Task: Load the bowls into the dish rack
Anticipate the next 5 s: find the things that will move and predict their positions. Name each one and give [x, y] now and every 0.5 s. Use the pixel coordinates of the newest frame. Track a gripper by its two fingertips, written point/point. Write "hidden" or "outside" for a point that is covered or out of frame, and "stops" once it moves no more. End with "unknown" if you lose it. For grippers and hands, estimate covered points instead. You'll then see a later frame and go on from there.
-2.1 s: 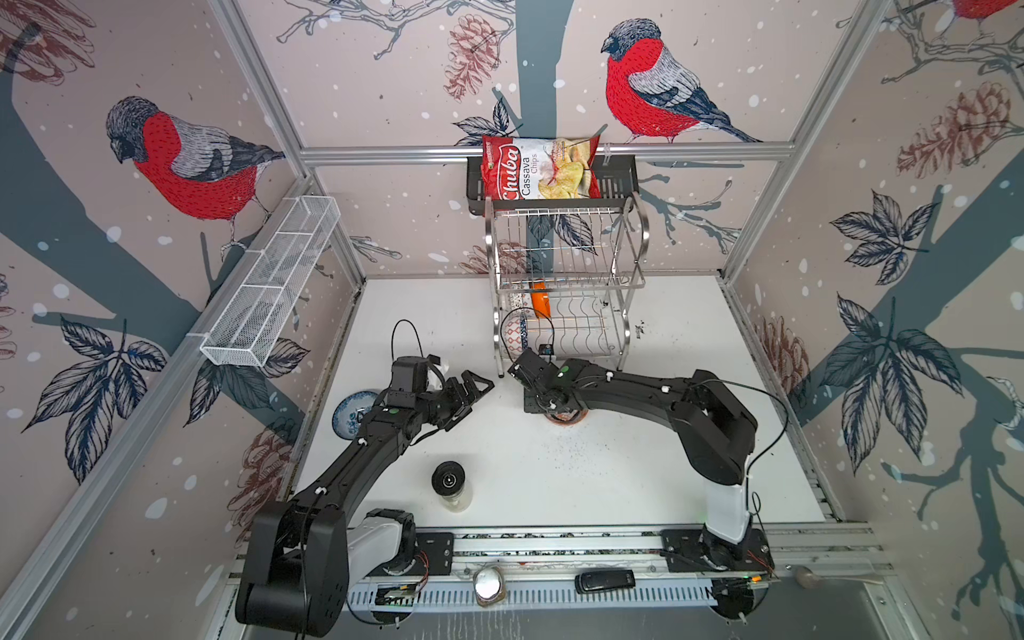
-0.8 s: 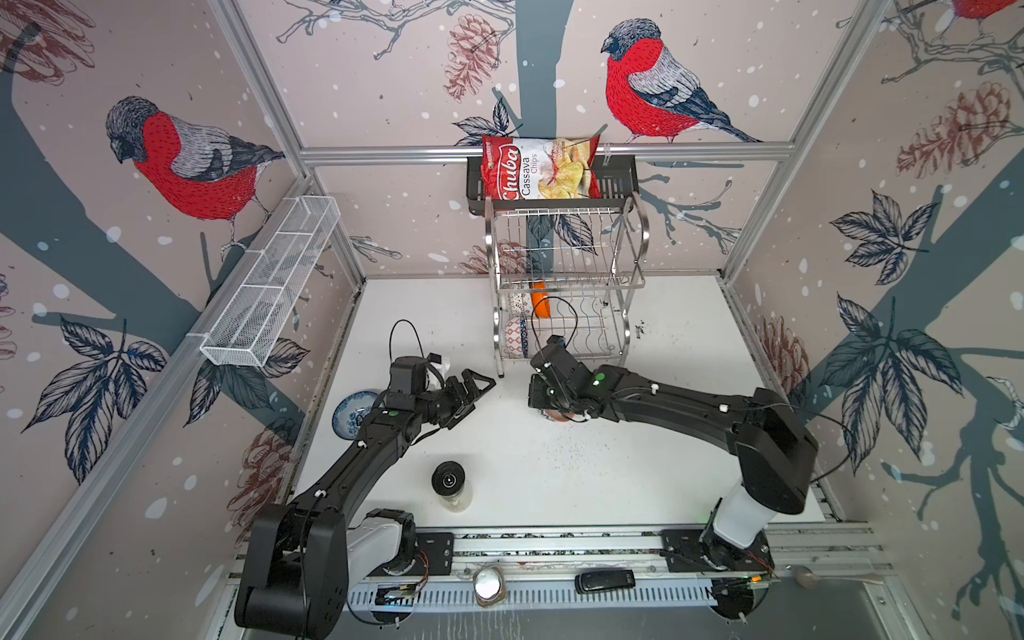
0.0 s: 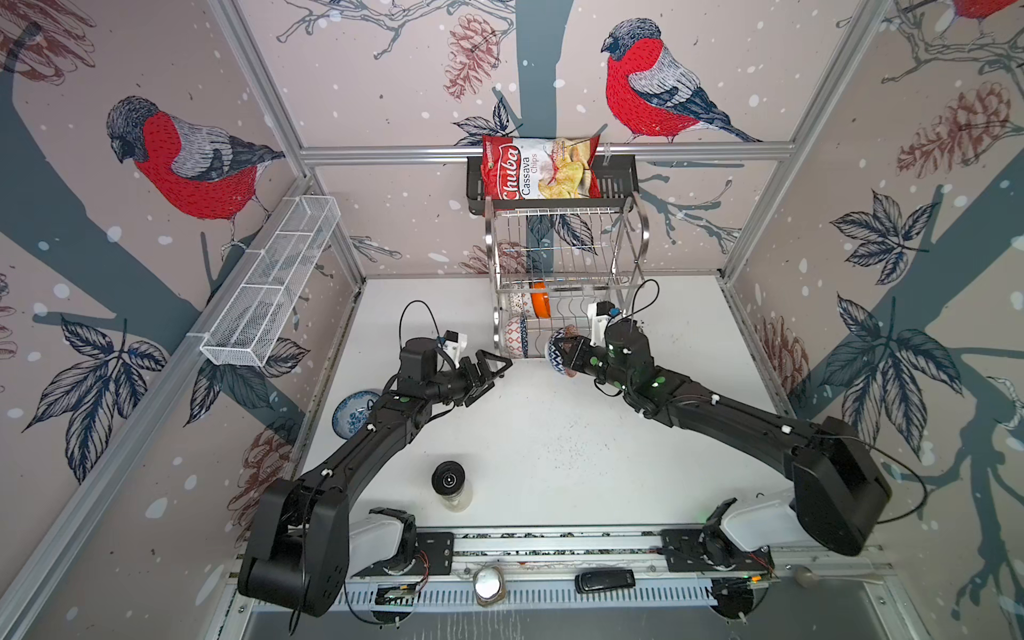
blue zigzag-patterned bowl with red interior: [565, 352] [567, 340] [563, 336] [551, 334] [541, 334] [537, 334] [535, 334] stops
robot's right gripper: [555, 341]/[557, 342] [564, 329]/[565, 330] [563, 327]/[564, 328] [553, 324]/[554, 325] [546, 323]/[546, 324] [542, 323]/[542, 324] [540, 322]/[540, 323] stops

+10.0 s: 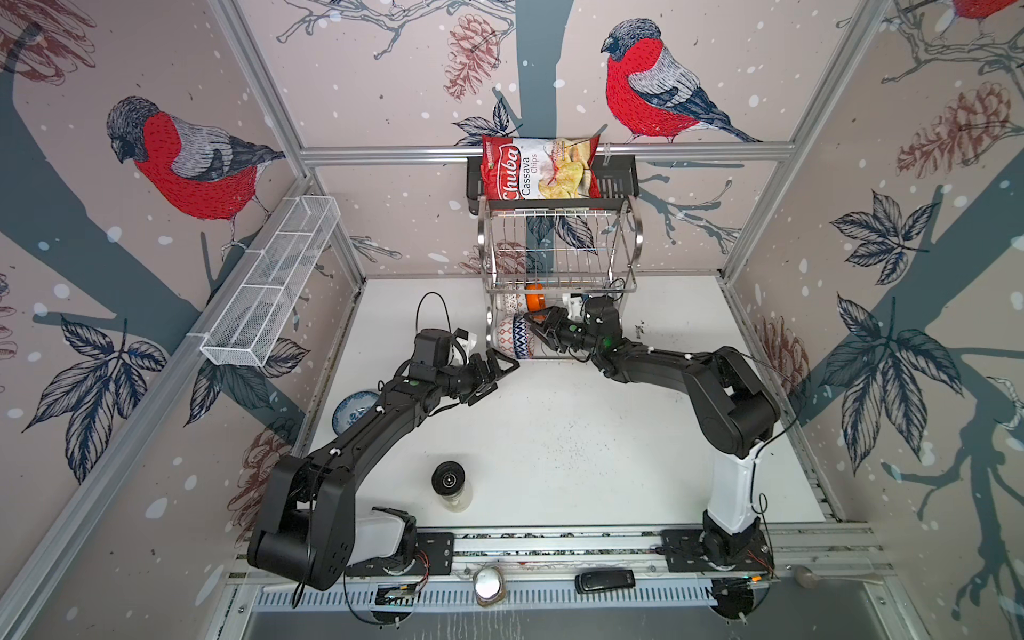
blue and white floral bowl: [358, 414] [358, 414] [358, 414] [358, 414] [358, 414] hidden hidden [359, 414] [370, 413] [420, 409] [500, 409]
robot's left gripper: [497, 385]/[518, 365] [495, 388]/[516, 368] [494, 392]/[516, 372] [498, 394]/[520, 374] [475, 385]/[505, 366] [405, 398]/[442, 374] [365, 420]/[403, 396] [365, 420]/[393, 403] [383, 413]/[387, 411] [444, 395]/[447, 394] [528, 404]/[531, 404]
robot's right gripper: [525, 315]/[530, 326] [534, 320]/[542, 337] [540, 322]/[551, 345] [547, 338]/[560, 361] [553, 342]/[573, 360] [528, 366]/[556, 369] [508, 388]/[537, 381] [492, 369]/[521, 363] [492, 354]/[522, 353] [530, 352]/[558, 357] [595, 343]/[622, 354]

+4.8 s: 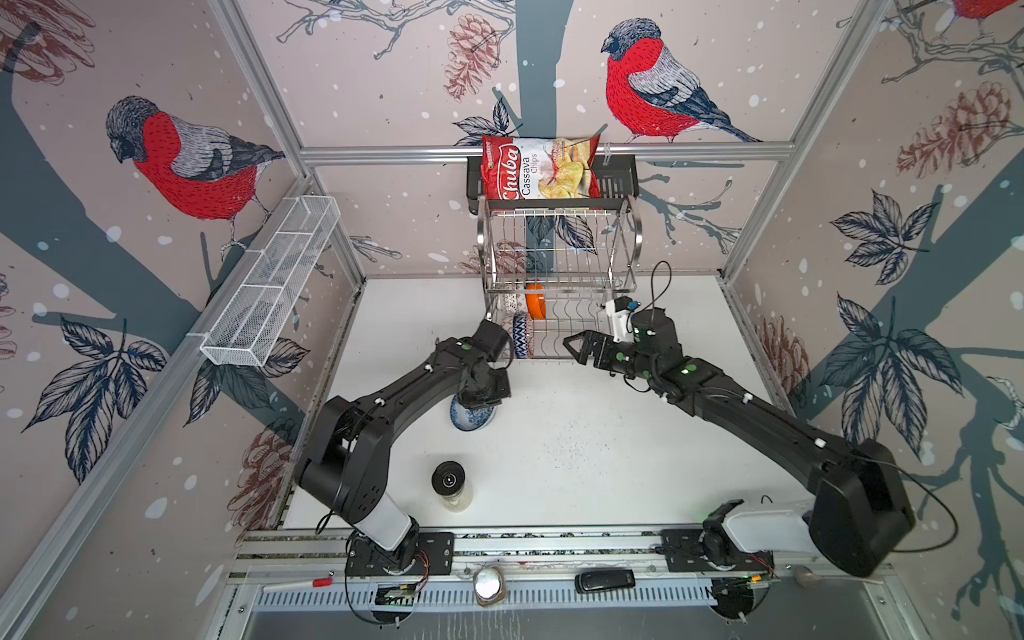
blue and white floral bowl: [474, 408] [541, 411] [555, 410] [555, 410] [555, 410] [555, 410] [555, 410] [555, 409] [555, 407] [554, 389] [569, 361]
robot's left gripper: [495, 402]/[498, 401] [564, 411]/[567, 411] [570, 410]/[591, 409] [515, 385]/[554, 375] [451, 391]/[481, 367] [446, 397]/[468, 369] [448, 396]/[469, 369] [452, 397]/[473, 371] [454, 396]/[474, 371] [466, 391]/[487, 367] [475, 399]/[495, 374]
robot's right gripper: [564, 342]/[592, 349] [612, 353]/[639, 366] [616, 354]/[643, 368] [612, 345]/[641, 359] [558, 372]/[592, 373] [521, 411]/[555, 402] [517, 425]/[535, 419] [533, 416]/[537, 415] [521, 410]/[524, 409] [528, 382]/[531, 382] [557, 347]/[559, 348]

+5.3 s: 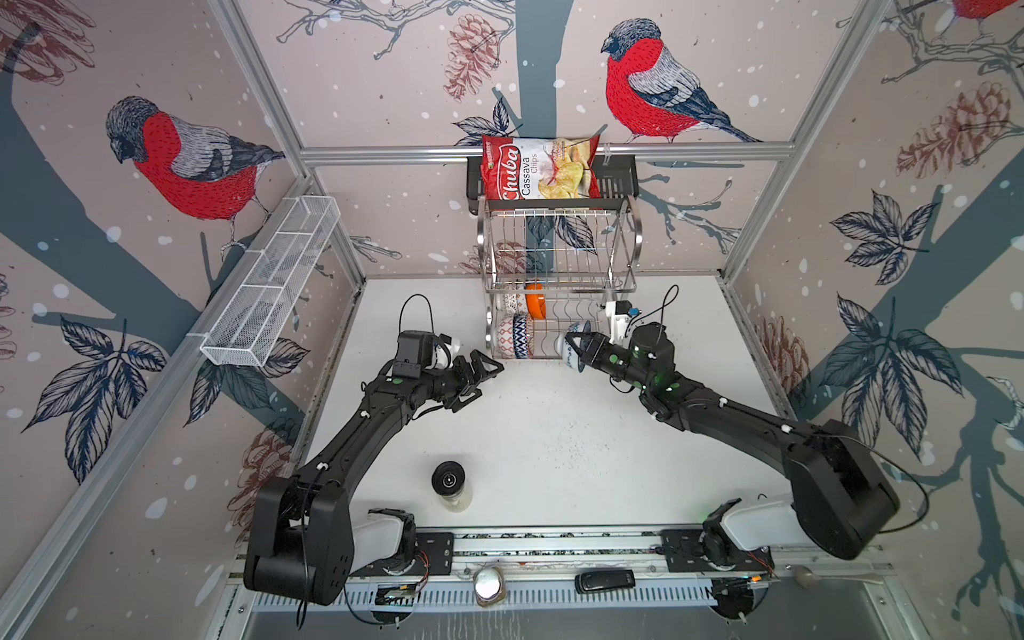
blue and white floral bowl: [576, 346] [563, 342] [551, 338] [541, 335] stops
robot's right gripper: [567, 335]/[568, 336] [564, 325]/[565, 326] [547, 320]/[547, 322] [541, 318]/[541, 320] [539, 319]/[539, 320] [539, 323]/[539, 324] [539, 323]/[539, 324] [540, 323]/[540, 324] [534, 324]/[535, 325] stops

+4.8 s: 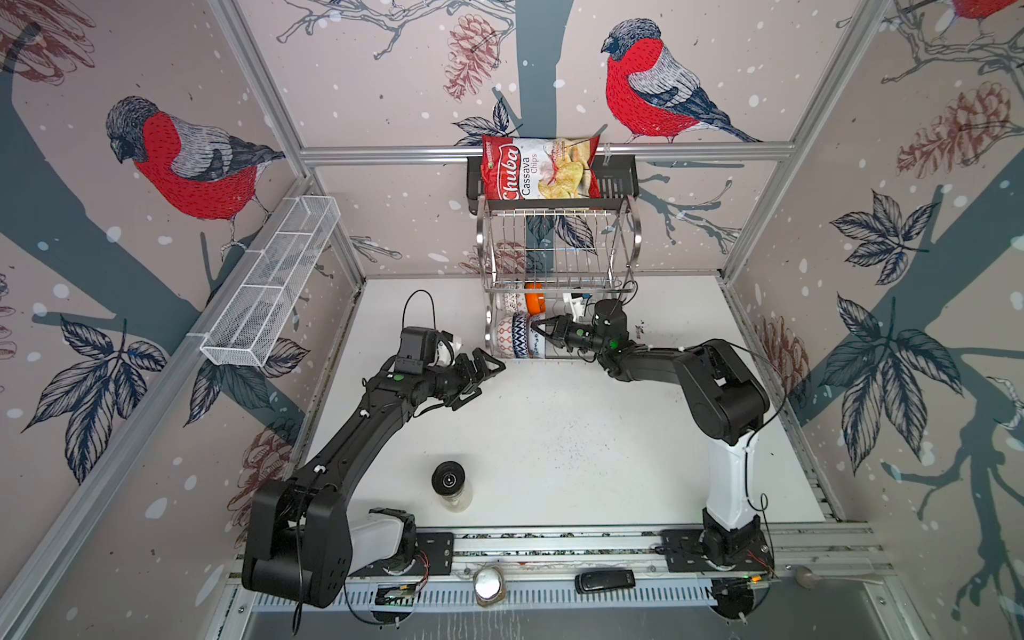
robot's left gripper: [482, 390]/[504, 367] [482, 391]/[504, 368] [482, 392]/[504, 368] [482, 393]/[504, 369] [481, 393]/[504, 370] [481, 394]/[504, 371] [482, 395]/[504, 371] [482, 392]/[504, 369] [473, 370]/[496, 348] [428, 339]/[457, 316] [391, 353]/[423, 327]
robot's right gripper: [531, 326]/[532, 327] [531, 327]/[533, 329] [530, 326]/[532, 329] [530, 324]/[533, 328] [530, 326]/[532, 329] [529, 328]/[531, 331] [533, 325]/[536, 330] [542, 323]/[546, 328] [566, 326]/[571, 334] [608, 319]/[619, 334] [661, 317]/[679, 340]

